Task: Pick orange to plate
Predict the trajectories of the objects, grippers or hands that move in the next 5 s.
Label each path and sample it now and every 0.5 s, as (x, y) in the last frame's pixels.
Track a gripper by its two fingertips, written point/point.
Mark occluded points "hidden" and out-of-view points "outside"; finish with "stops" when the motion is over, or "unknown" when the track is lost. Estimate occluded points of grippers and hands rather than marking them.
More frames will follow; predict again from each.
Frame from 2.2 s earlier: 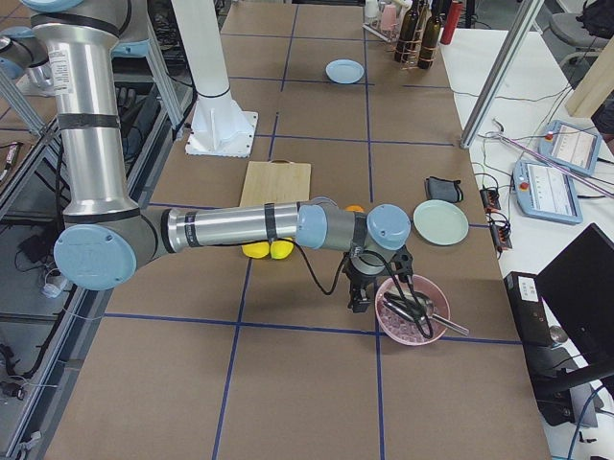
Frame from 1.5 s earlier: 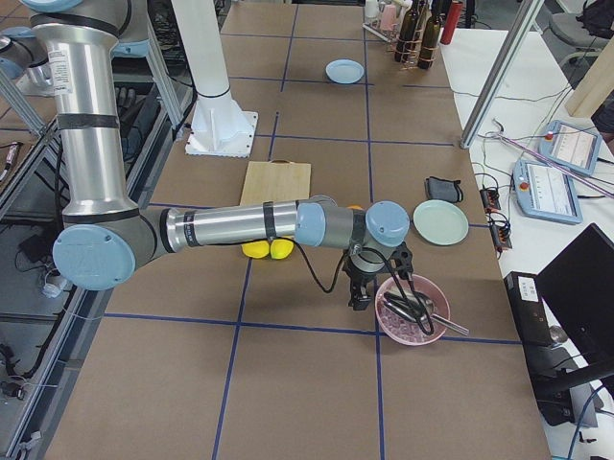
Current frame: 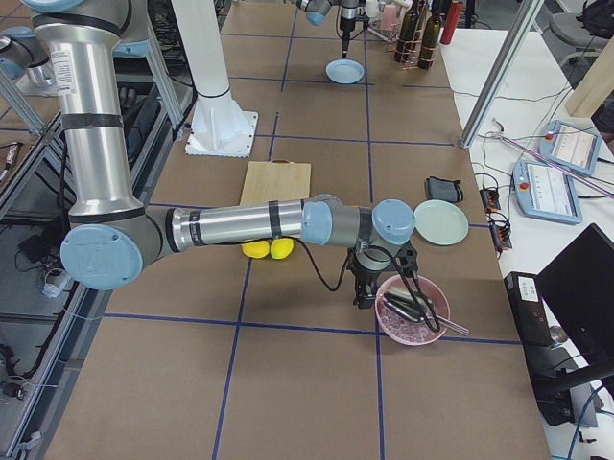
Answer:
light blue plate: (344, 71) (343, 72) (342, 74) (342, 75) (348, 86) (341, 109) (335, 133) stops
robot's left gripper: (342, 55)/(341, 62) (340, 59)/(339, 66) (340, 62)/(339, 67) (341, 67)/(341, 67) (346, 80)/(346, 80) (335, 112)/(335, 112) (331, 124)/(331, 124) (332, 119)/(333, 122) (335, 111)/(337, 114) stops
robot's right gripper: (350, 270)/(357, 302) (350, 269)/(357, 301) (351, 268)/(358, 300) (351, 267)/(359, 299) (350, 260)/(358, 291) (349, 252)/(356, 283) (350, 244)/(358, 275) (352, 228)/(358, 257) (357, 199)/(359, 223) (358, 195)/(357, 216) (356, 200)/(355, 222)

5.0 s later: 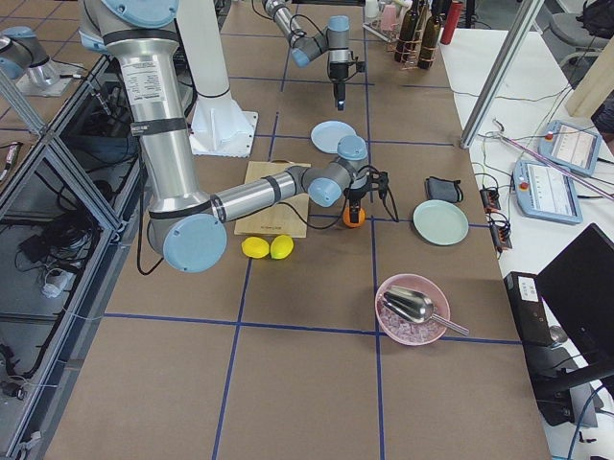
orange fruit: (354, 216) (354, 215) (356, 208) (354, 194) (346, 170) (338, 145) (334, 132) stops
robot's left gripper: (337, 110)/(339, 113) (336, 110)/(339, 113) (336, 109)/(338, 112) (338, 94)/(340, 95) (339, 75)/(340, 74) (339, 73)/(340, 72) (339, 73)/(340, 72) (339, 73)/(340, 72) (339, 72)/(340, 71) (339, 70)/(339, 71) (351, 38)/(346, 45)
robot's right gripper: (356, 200)/(355, 222) (353, 205)/(352, 225) (353, 206)/(352, 226) (356, 178)/(356, 195) (342, 135)/(340, 152) (334, 125)/(332, 141) (334, 127)/(332, 142) (335, 129)/(333, 144) (335, 120)/(333, 138) (348, 125)/(345, 147) (359, 191)/(361, 217)

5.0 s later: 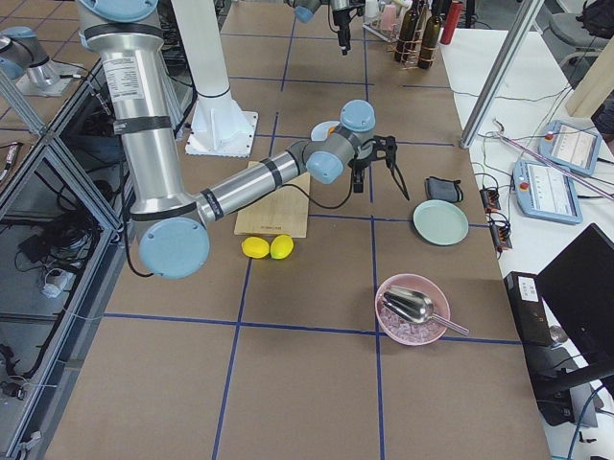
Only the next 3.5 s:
robot's left gripper: (351, 39)/(346, 45) (354, 4)/(347, 11) outside/(342, 0) stops
robot's right gripper: (359, 190)/(361, 216) (356, 242)/(365, 271) (347, 260)/(355, 291) (344, 264)/(352, 296) (342, 268)/(349, 300) (348, 266)/(356, 297) (348, 270)/(356, 302) (346, 273)/(353, 305)

